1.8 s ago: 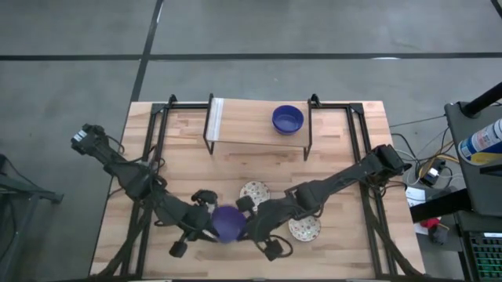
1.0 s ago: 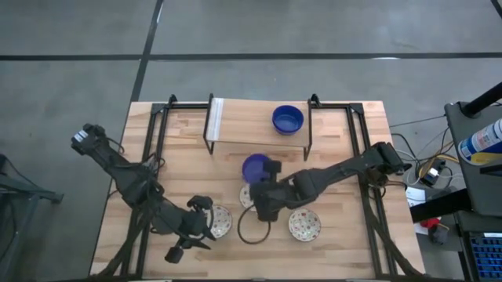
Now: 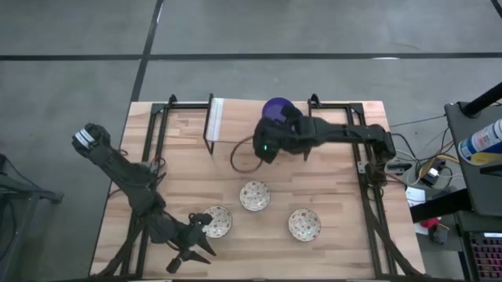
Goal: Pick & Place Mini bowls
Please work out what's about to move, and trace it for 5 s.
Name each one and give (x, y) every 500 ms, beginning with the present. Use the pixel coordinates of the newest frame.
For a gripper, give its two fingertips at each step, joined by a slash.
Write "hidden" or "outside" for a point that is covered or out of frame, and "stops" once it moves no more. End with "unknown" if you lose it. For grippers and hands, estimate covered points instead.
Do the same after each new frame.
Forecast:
blue bowl: (278, 114) (284, 110) (286, 113) (287, 115) (287, 116) (288, 117) stops
robot's right gripper: (269, 128)/(269, 127) (274, 121)/(274, 121) (276, 123)/(276, 123) (277, 124)/(277, 124) (277, 125)/(278, 123) (275, 128)/(279, 122) (275, 127)/(280, 121) (275, 129)/(281, 120) (273, 126)/(279, 117) (279, 123)/(283, 117) (285, 122)/(285, 122)

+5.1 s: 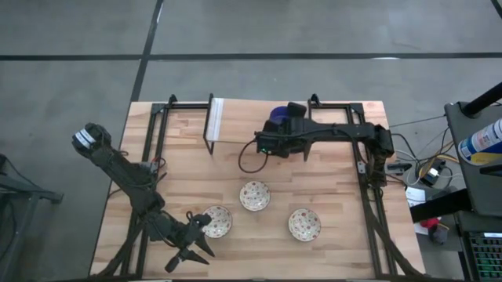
robot's left gripper: (213, 257)/(209, 264) (213, 256)/(209, 263) (213, 256)/(209, 263) (213, 256)/(209, 263) (211, 251)/(208, 258) (210, 250)/(207, 257) stops
robot's right gripper: (285, 123)/(285, 123) (283, 125)/(283, 125) (282, 127)/(282, 127) (280, 124)/(280, 124) (268, 139)/(268, 139) (258, 196)/(258, 190) (259, 209)/(259, 204) (261, 212)/(261, 207) (261, 212)/(261, 207) (261, 213)/(260, 207) (257, 212)/(256, 206)

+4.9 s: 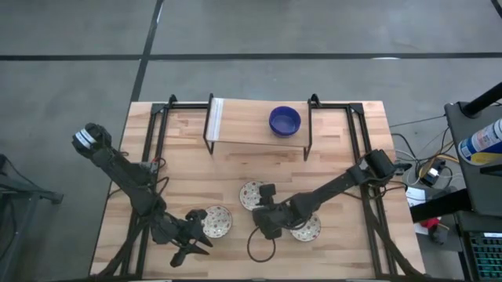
white floral mini bowl: (255, 196) (255, 196) (255, 195) (256, 193) (251, 187) (244, 171) (240, 143) (241, 129) (242, 121) stops
robot's right gripper: (257, 212)/(256, 205) (258, 211)/(257, 207) (258, 208)/(257, 206) (257, 207)/(257, 207) (251, 205)/(251, 205) (244, 187)/(244, 187) (238, 159)/(238, 158) (239, 140)/(239, 140) (239, 135)/(240, 135) stops

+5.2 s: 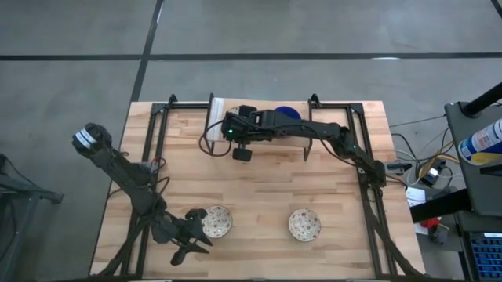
robot's left gripper: (211, 246)/(209, 252) (211, 246)/(209, 253) (211, 246)/(209, 253) (212, 246)/(209, 252) (212, 246)/(209, 252) (211, 245)/(208, 252) (212, 236)/(211, 243) (213, 233)/(212, 240) (212, 235)/(210, 242) (212, 230)/(211, 236) (212, 227)/(210, 232)
robot's right gripper: (237, 134)/(237, 134) (238, 133)/(238, 133) (238, 134)/(238, 130) (238, 131)/(239, 127) (241, 139)/(242, 134) (244, 171)/(244, 171) (253, 205)/(253, 205) (257, 211)/(257, 211) stops

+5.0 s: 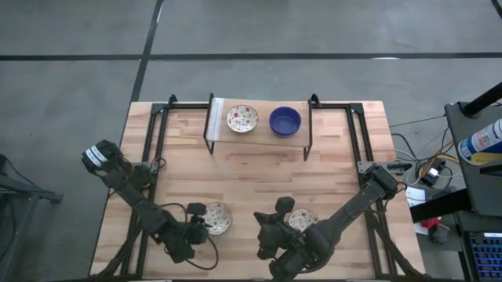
white floral mini bowl: (217, 219) (213, 216) (213, 215) (212, 214) (212, 211) (215, 203) (220, 186) (228, 157) (239, 128) (240, 113) (240, 112)
robot's left gripper: (212, 227)/(210, 232) (212, 229)/(211, 231) (211, 230)/(211, 230) (211, 230)/(211, 231) (211, 226)/(211, 227) (215, 218)/(214, 218) (220, 203)/(220, 204) (229, 170)/(229, 170) (239, 142)/(239, 142) (240, 123)/(241, 124) (245, 123)/(245, 123)

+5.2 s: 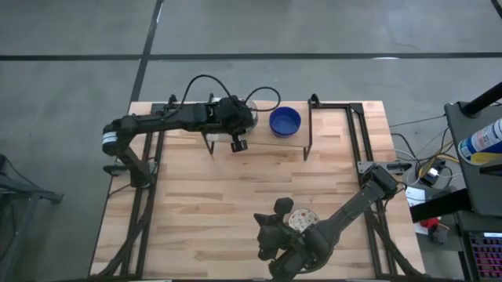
robot's left gripper: (246, 124)/(246, 124) (246, 125)/(246, 126) (246, 125)/(246, 127) (245, 124)/(246, 128) (246, 121)/(247, 125) (246, 119)/(247, 123) (244, 122)/(245, 125) (243, 116)/(244, 120) (251, 133)/(252, 137) (254, 174)/(254, 178) (240, 218)/(239, 223)
robot's right gripper: (255, 214)/(255, 214) (255, 214)/(255, 214) (255, 214)/(255, 214) (255, 214)/(255, 214) (256, 214)/(256, 214) (256, 214)/(256, 214) (256, 214)/(256, 214) (256, 214)/(256, 214) (257, 217)/(257, 217) (262, 229)/(262, 229) (271, 238)/(271, 238)

